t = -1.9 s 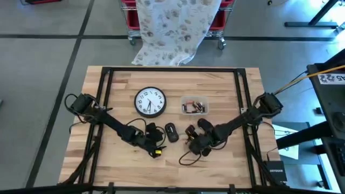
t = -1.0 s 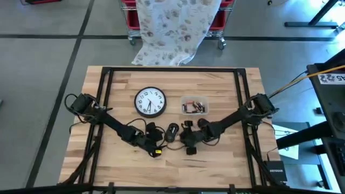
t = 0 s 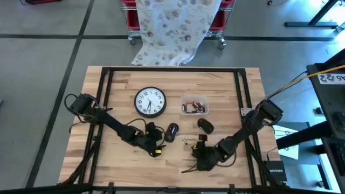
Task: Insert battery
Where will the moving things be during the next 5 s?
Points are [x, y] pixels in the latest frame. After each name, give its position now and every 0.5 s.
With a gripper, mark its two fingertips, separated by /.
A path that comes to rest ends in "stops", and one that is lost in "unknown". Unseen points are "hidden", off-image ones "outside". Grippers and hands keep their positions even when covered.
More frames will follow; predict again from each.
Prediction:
small battery: [185, 141] [181, 142] [175, 143] [173, 145] [175, 145] [178, 145] [179, 145] [181, 144] [183, 142] [183, 139] [181, 135]
left gripper: [167, 145]/[164, 133] [167, 145]/[164, 132] [167, 146]/[164, 134] [171, 157]/[169, 144] [172, 163]/[171, 151] [174, 166]/[174, 153] [178, 164]/[179, 152] [179, 160]/[179, 146] [173, 152]/[171, 138] stops
right gripper: [191, 149]/[194, 143] [184, 146]/[187, 142] [181, 145]/[184, 140] [180, 145]/[183, 139] [180, 147]/[183, 140] [183, 149]/[186, 141] [186, 150]/[188, 141] [184, 149]/[187, 142] [182, 146]/[185, 141] [183, 142]/[185, 139] [181, 137]/[183, 134]

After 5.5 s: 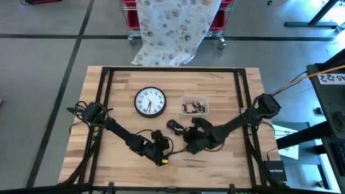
left gripper: [171, 153]/[169, 140] [171, 150]/[170, 139] [170, 146]/[170, 138] [170, 140]/[169, 133] [173, 140]/[171, 132] stops
right gripper: [179, 133]/[181, 129] [177, 132]/[178, 128] [175, 131]/[176, 126] [172, 130]/[172, 126] [171, 130]/[171, 126] stops

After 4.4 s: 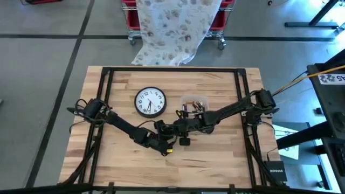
black computer mouse: [174, 130] [174, 130] [173, 130] [174, 131] [174, 131] [175, 132] [175, 132] [184, 138] [198, 146] [211, 151] [217, 153]
left gripper: [176, 141]/[172, 133] [176, 141]/[172, 133] [176, 141]/[172, 133] [176, 142]/[173, 132] [176, 142]/[174, 132] [176, 143]/[174, 132] [176, 141]/[174, 131] [174, 142]/[171, 130] [171, 144]/[168, 130] [171, 145]/[167, 131] [167, 140]/[165, 126]
right gripper: [170, 129]/[170, 126] [169, 129]/[169, 126] [168, 130]/[168, 126] [170, 132]/[169, 127] [172, 134]/[171, 128] [174, 136]/[172, 128] [174, 137]/[172, 128] [183, 143]/[181, 134] [195, 145]/[193, 135] [207, 143]/[204, 132] [205, 136]/[202, 125]

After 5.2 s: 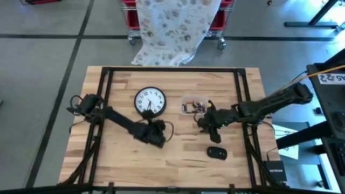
black computer mouse: [205, 126] [205, 126] [205, 126] [205, 126] [205, 126] [200, 131] [195, 136] [189, 141] [187, 141] [185, 141] [180, 140]
left gripper: [164, 137]/[163, 123] [168, 127]/[165, 114] [168, 131]/[164, 117] [168, 135]/[163, 121] [168, 139]/[162, 125] [172, 142]/[168, 128] [177, 145]/[175, 131] [182, 148]/[181, 134] [182, 146]/[181, 135] [183, 144]/[182, 137] [180, 142]/[178, 136]
right gripper: [200, 132]/[198, 122] [197, 134]/[200, 124] [199, 133]/[202, 123] [200, 132]/[204, 122] [202, 131]/[205, 121] [198, 136]/[200, 126] [194, 141]/[194, 131] [190, 146]/[189, 136] [189, 145]/[187, 135] [187, 144]/[186, 133] [188, 130]/[189, 119]

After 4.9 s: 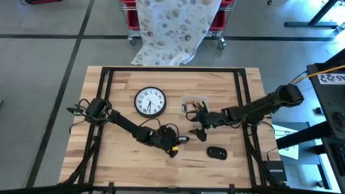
black computer mouse: [180, 141] [179, 138] [176, 131] stops
left gripper: [181, 143]/[179, 136] [179, 141]/[176, 135] [174, 136]/[172, 127] [170, 136]/[168, 128] [170, 136]/[168, 128] [169, 136]/[167, 128] [166, 136]/[164, 128] [167, 138]/[165, 129] [171, 141]/[168, 132] stops
right gripper: [189, 131]/[189, 120] [188, 124]/[189, 113] [191, 112]/[191, 103] [187, 113]/[187, 107] [186, 113]/[185, 108] [185, 114]/[185, 109] [190, 114]/[190, 110] [187, 126]/[187, 122] [182, 136]/[181, 132] [177, 135]/[176, 132] [176, 134]/[175, 131]

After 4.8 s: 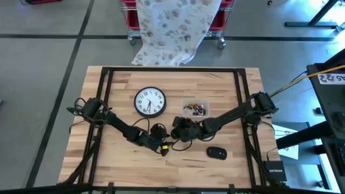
left gripper: [174, 143]/[170, 135] [174, 137]/[171, 130] [175, 134]/[171, 127] [175, 134]/[172, 126] [175, 133]/[172, 126] stops

